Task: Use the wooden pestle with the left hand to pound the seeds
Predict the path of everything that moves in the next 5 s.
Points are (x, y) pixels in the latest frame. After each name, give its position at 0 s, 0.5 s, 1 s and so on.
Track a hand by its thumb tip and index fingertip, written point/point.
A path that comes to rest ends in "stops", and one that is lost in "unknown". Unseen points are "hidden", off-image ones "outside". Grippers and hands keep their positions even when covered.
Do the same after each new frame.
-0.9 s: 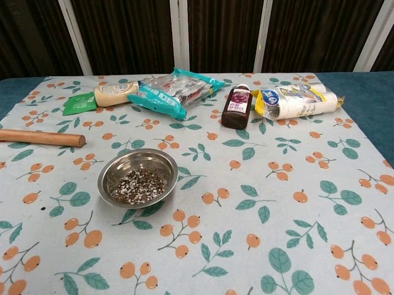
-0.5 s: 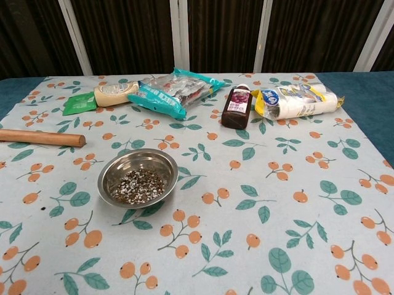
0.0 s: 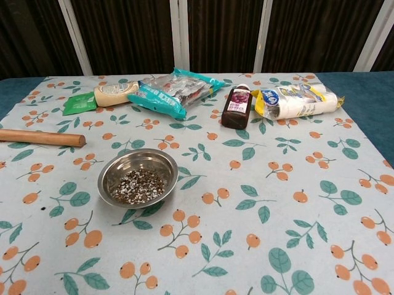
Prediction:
wooden pestle: (38, 138) (38, 138) (38, 138) (38, 138) (38, 138) (37, 139) (39, 139) (46, 119) (67, 77) (103, 69) (131, 85)
left robot hand: outside (0, 130)/(12, 97) (36, 146)/(48, 118) (60, 150)/(67, 129) (72, 149)/(75, 133) (70, 149)/(72, 134) (77, 141)/(76, 126) (85, 107)/(79, 92) (92, 35)/(82, 26) (117, 12)/(105, 0) (141, 30)/(129, 11)

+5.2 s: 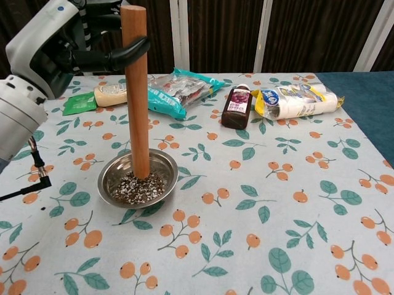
wooden pestle: (137, 92) (135, 114) (134, 128) (139, 120) (141, 121) (138, 114) (130, 81) (65, 62) (22, 101) (26, 134) (45, 146)
left robot hand: (148, 40)/(134, 18) (147, 69)/(137, 44) (146, 88)/(141, 59) (153, 79)/(147, 50) (155, 82)/(151, 52) (151, 73)/(145, 44) (147, 39)/(140, 8) (93, 35)/(84, 10) (54, 88)/(47, 62) (55, 125)/(50, 99) (58, 127)/(72, 86)

